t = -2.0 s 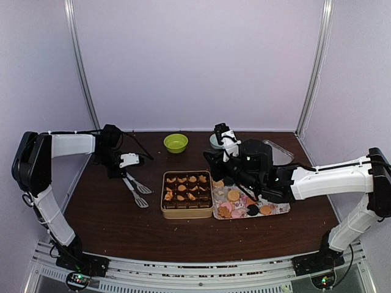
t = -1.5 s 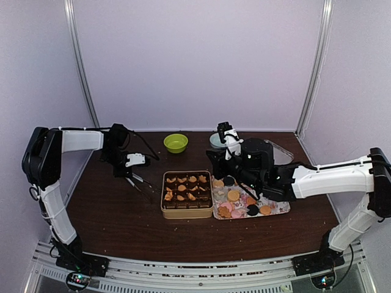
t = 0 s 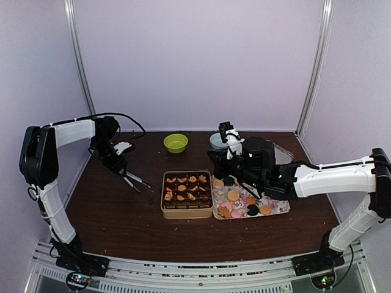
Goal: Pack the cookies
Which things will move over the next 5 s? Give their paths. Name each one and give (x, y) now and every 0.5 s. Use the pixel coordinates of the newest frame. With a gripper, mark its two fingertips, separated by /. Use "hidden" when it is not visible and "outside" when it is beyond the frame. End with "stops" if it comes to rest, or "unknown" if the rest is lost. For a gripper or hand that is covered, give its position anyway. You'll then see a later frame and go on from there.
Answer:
metal tongs with white handle: (140, 186) (140, 186) (133, 183) (132, 183) (132, 183) (132, 183) (131, 182) (127, 181) stops
robot's left gripper: (118, 171)/(125, 176) (125, 180)/(133, 182) (118, 175)/(124, 175) (120, 169)/(123, 170) (117, 170)/(125, 173) (119, 179)/(129, 179) (118, 177)/(126, 176) (119, 174)/(123, 174) (125, 165)/(130, 167) (114, 169)/(124, 172) (120, 177)/(124, 178)

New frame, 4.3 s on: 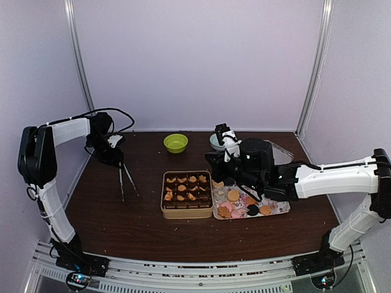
metal tongs with white handle: (126, 181) (126, 181) (122, 181) (120, 181) (127, 168) (139, 142) (149, 126) (149, 129) (150, 131) (152, 133) (158, 136)
robot's left gripper: (113, 165)/(123, 168) (118, 176)/(124, 177) (122, 173)/(123, 173) (119, 177)/(125, 180) (117, 185)/(118, 185) (129, 161)/(130, 161) (153, 130)/(153, 130) (154, 135)/(154, 135) (154, 138)/(154, 138) (155, 140)/(154, 140) (155, 142)/(154, 144)
robot's right gripper: (206, 156)/(206, 156) (205, 157)/(206, 157) (205, 157)/(206, 157) (205, 157)/(206, 157) (205, 157)/(206, 157) (198, 145)/(207, 143) (177, 117)/(185, 117) (165, 117)/(170, 117) (155, 119)/(160, 119) (155, 121)/(157, 122) (159, 128)/(161, 128)

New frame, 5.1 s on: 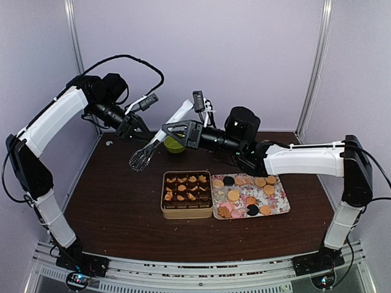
metal tongs with white handle: (159, 137) (203, 138) (244, 146) (258, 159) (259, 169) (258, 175) (257, 179) (257, 176) (247, 164) (230, 160) (213, 167)
orange round cookie: (250, 201) (250, 201) (250, 201) (250, 201) (250, 201) (250, 201) (250, 201) (250, 198) (239, 188) (223, 184) (211, 190)
robot's left gripper: (153, 140)/(152, 143) (134, 133)/(138, 137) (76, 120)/(94, 128) (83, 136)/(100, 144) (88, 136)/(104, 144) stops
robot's right gripper: (163, 128)/(165, 128) (193, 133)/(197, 132) (241, 147)/(247, 145) (255, 155)/(262, 154) (255, 166)/(265, 164) (251, 174)/(261, 170) (253, 177)/(263, 174) (253, 176)/(261, 174) (249, 160)/(258, 158) (209, 161)/(218, 157) (201, 165)/(210, 161)

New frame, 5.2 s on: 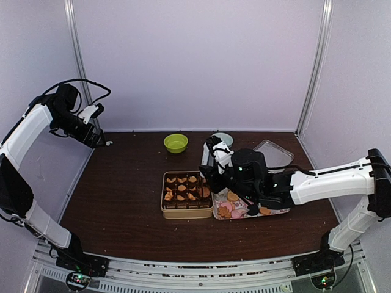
metal tongs with white handle: (205, 170) (215, 163) (231, 154) (254, 150) (257, 156) (260, 156) (253, 155) (254, 157) (250, 156) (234, 149) (203, 150)
tan leaf-shaped cookie: hidden hidden (248, 180) (248, 180) (248, 180) (248, 180) (248, 180) (251, 181) (246, 180) (225, 177) (192, 182)
robot's right gripper: (200, 168)/(210, 162) (200, 167)/(211, 161) (227, 151)/(237, 148) (251, 146)/(262, 145) (253, 149)/(263, 149) (256, 151)/(266, 151) (248, 151)/(258, 150) (250, 153)/(260, 152) (255, 151)/(261, 150) (253, 143)/(258, 142) (199, 146)/(204, 144)

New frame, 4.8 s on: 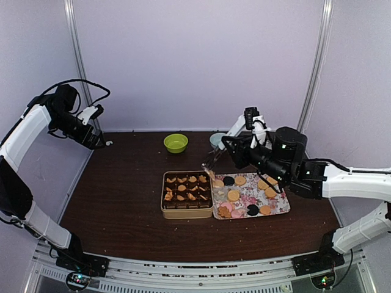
metal tongs with white handle: (222, 145) (170, 166) (167, 168) (175, 172) (179, 171) (183, 169) (189, 164) (189, 166) (186, 168) (184, 170) (182, 172)
tan leaf-shaped cookie: (211, 175) (163, 201) (160, 201) (168, 203) (170, 203) (170, 202) (173, 197) (172, 200) (170, 203) stops
robot's right gripper: (222, 139)/(227, 138) (168, 161)/(172, 159) (166, 162)/(169, 160) (173, 169)/(176, 166) (175, 170)/(179, 167) (182, 163)/(188, 159) (189, 161)/(192, 159) (191, 159)/(194, 158) (188, 162)/(191, 161) (187, 165)/(190, 163) (180, 166)/(183, 163)

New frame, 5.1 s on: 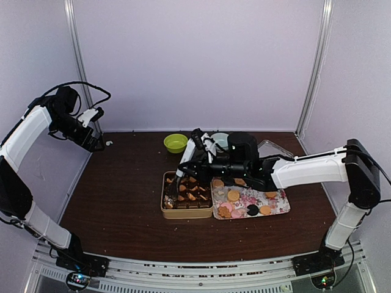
metal tongs with white handle: (181, 172) (180, 174) (181, 170) (183, 161) (179, 165) (174, 169) (174, 168) (176, 164) stops
robot's right gripper: (179, 167)/(182, 164) (176, 171)/(179, 168) (178, 168)/(186, 161) (180, 157)/(187, 152) (173, 166)/(179, 162) (170, 163)/(174, 161) (172, 162)/(175, 159) (176, 152)/(179, 149) (174, 157)/(177, 154) (171, 161)/(175, 158) (172, 161)/(176, 157)

